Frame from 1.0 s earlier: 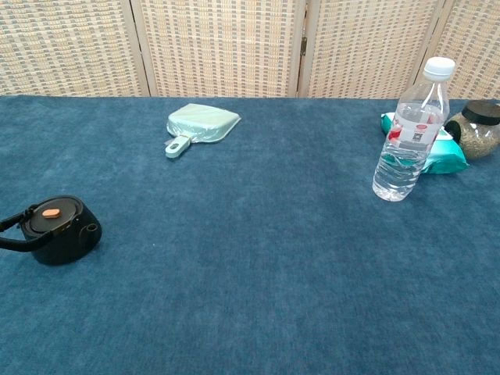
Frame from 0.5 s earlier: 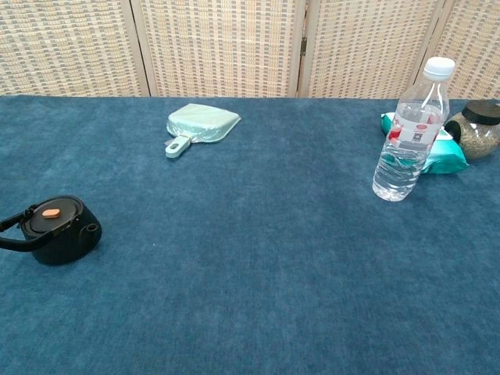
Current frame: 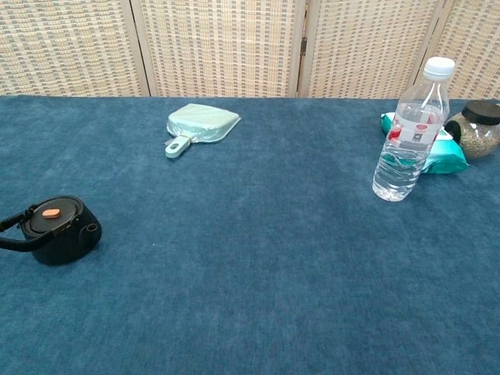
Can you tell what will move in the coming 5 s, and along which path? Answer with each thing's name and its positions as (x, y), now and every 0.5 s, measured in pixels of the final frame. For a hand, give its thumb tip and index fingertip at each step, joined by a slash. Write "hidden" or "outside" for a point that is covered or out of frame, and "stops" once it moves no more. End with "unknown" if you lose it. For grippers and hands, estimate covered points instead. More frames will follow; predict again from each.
black teapot: (59, 230) (59, 230) (61, 227) (66, 218) (73, 208) stops
five-fingered robot hand: outside (0, 238)/(35, 166) (8, 241)/(67, 179) (21, 234)/(75, 181) (19, 221)/(71, 170) (17, 217)/(58, 172) (25, 225)/(49, 194) (29, 232)/(49, 203) (28, 236)/(47, 210) (26, 241)/(45, 214) (25, 244)/(41, 217)

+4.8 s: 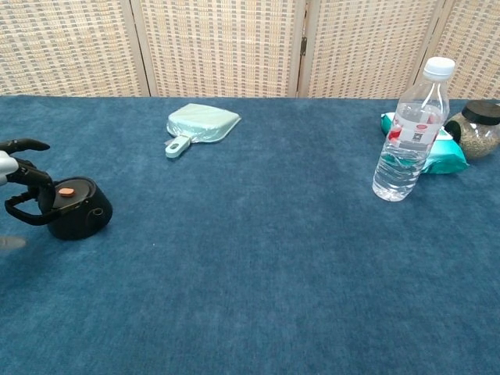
black teapot: (73, 208) (71, 209) (67, 214) (67, 214) (67, 215) (65, 219) (62, 230) (31, 223) (10, 203) (0, 189) (0, 187)
five-fingered robot hand: (24, 242)/(44, 215) (25, 247)/(37, 220) (25, 253)/(37, 225) (24, 259)/(37, 232) (25, 267)/(34, 242) (30, 272)/(18, 249) (55, 241)/(5, 224) (36, 188)/(0, 187) (14, 152)/(0, 160) (1, 139)/(0, 144) (1, 148)/(0, 143)

